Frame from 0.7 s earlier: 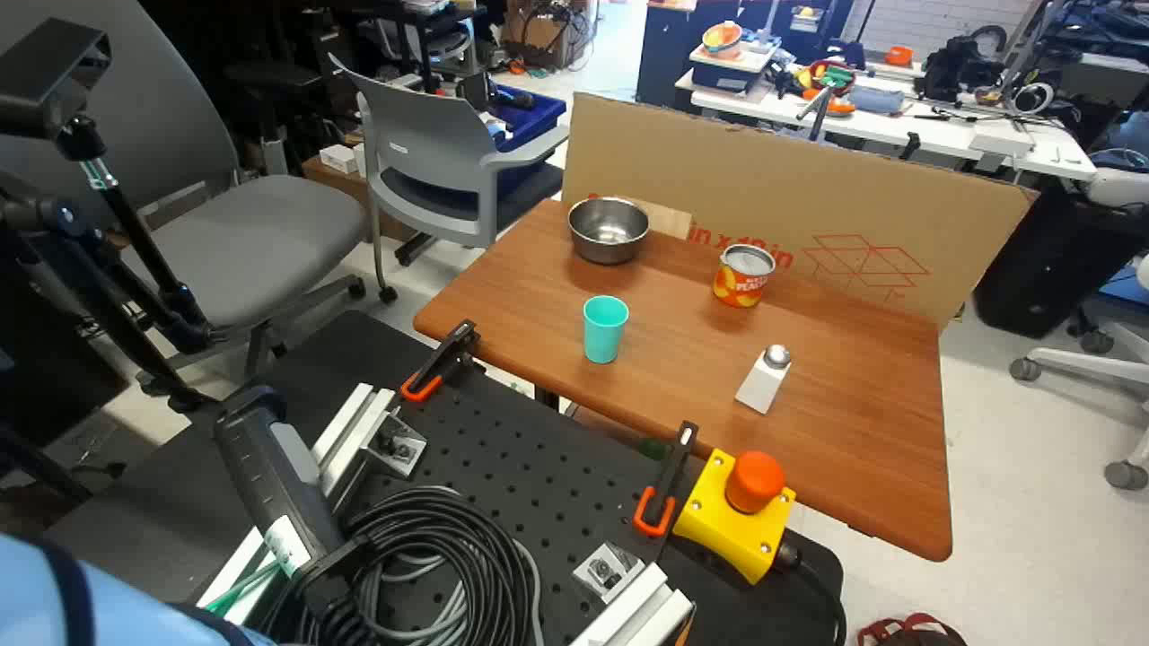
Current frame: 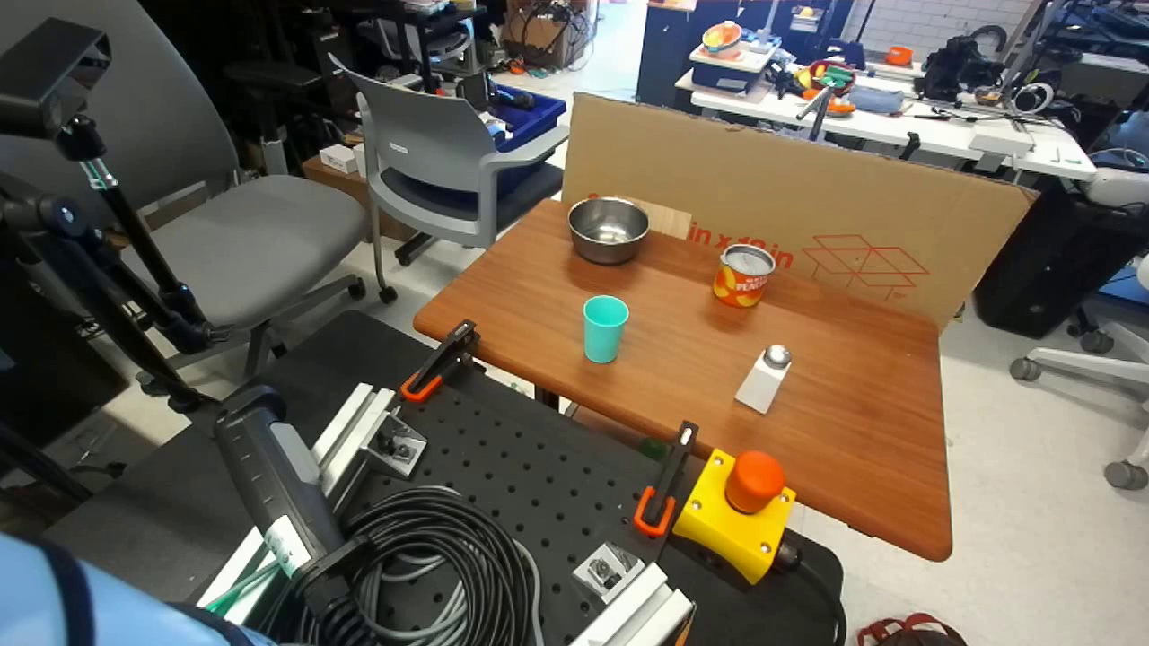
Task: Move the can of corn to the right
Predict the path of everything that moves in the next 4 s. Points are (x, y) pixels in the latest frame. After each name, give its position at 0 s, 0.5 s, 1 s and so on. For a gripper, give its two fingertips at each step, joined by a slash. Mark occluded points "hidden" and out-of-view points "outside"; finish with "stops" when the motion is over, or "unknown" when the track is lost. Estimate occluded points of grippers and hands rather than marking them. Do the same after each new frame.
orange and yellow corn can: (743, 276) (743, 276) (743, 276) (743, 276) (743, 276) (743, 276) (775, 291) (853, 327) (899, 348)
black robot gripper: outside outside outside (590, 80)/(670, 119) (623, 142)/(690, 176) (635, 191)/(698, 223) (674, 233)/(738, 265) (748, 271)/(820, 305) (792, 294)/(869, 328)

